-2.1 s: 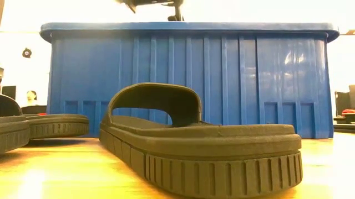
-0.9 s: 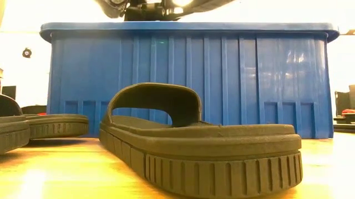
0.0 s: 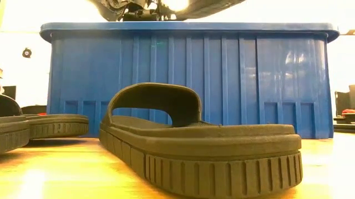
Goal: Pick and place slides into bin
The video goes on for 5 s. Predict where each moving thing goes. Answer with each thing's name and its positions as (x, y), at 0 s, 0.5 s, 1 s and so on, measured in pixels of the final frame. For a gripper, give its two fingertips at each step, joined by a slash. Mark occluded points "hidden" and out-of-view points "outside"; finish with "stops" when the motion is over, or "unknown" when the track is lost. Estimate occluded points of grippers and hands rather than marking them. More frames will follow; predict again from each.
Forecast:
black slide sandal: hidden hidden hidden hidden hidden hidden hidden (206, 1) (208, 5) (213, 14) hidden
left gripper: (133, 75)/(161, 75) (132, 76)/(160, 76) (132, 76)/(160, 76) (132, 75)/(160, 75) (132, 75)/(160, 75) (132, 75)/(160, 75) (131, 70)/(159, 69) (131, 65)/(158, 63) (129, 38)/(146, 37) (127, 5)/(130, 5) outside
right gripper: outside outside outside outside outside outside outside outside outside (208, 19)/(213, 20) (211, 42)/(215, 43)

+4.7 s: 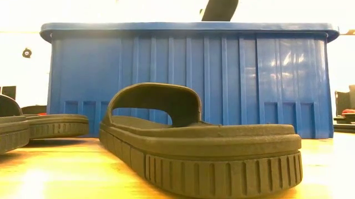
right gripper: (210, 30)/(214, 31) (212, 50)/(216, 51) (215, 66)/(220, 67) (214, 82)/(218, 83) (213, 95)/(217, 96) (211, 102)/(217, 103) (210, 102)/(220, 103) (207, 96)/(221, 97) (205, 91)/(223, 92) stops

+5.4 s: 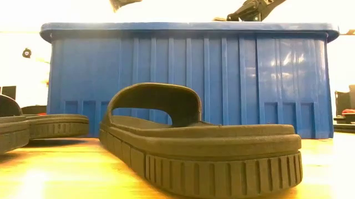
left gripper: (114, 13)/(116, 12) (113, 14)/(116, 14) (111, 15)/(114, 15) (109, 16)/(113, 16) (110, 13)/(114, 13) (118, 1)/(120, 1) outside outside outside outside outside
right gripper: (205, 88)/(223, 90) (208, 69)/(226, 71) (197, 43)/(217, 46) outside outside outside outside outside outside outside outside

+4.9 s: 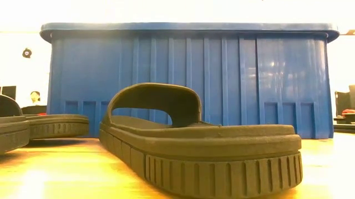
black slide sandal: (195, 143) (195, 143) (195, 143) (195, 143) (195, 143) (195, 143) (195, 143) (194, 139) (193, 135) (192, 131) (171, 86)
right gripper: outside outside outside outside outside outside (144, 6)/(149, 9) (146, 35)/(152, 36) (149, 70)/(155, 69) (151, 106)/(159, 103) (149, 67)/(158, 65)

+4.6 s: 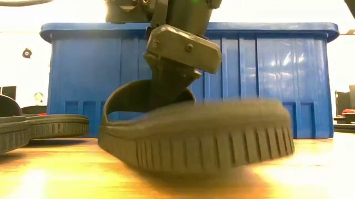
black slide sandal: (192, 130) (166, 75) (151, 41) hidden hidden hidden hidden hidden hidden (158, 12) (168, 27)
right gripper: (152, 113)/(160, 109) (149, 56)/(157, 53) (147, 22)/(155, 20) outside outside outside outside outside outside (162, 27)/(168, 25) (168, 40)/(173, 39)

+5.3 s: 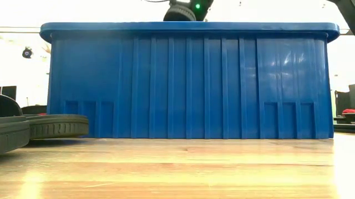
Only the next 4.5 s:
right gripper: (172, 51)/(177, 50) (179, 67)/(184, 66) (181, 82)/(186, 81) (180, 91)/(185, 90) (178, 100)/(184, 99) (177, 108)/(183, 107) (177, 111)/(184, 110) (176, 113)/(185, 112) (172, 112)/(189, 111) (171, 108)/(190, 107)

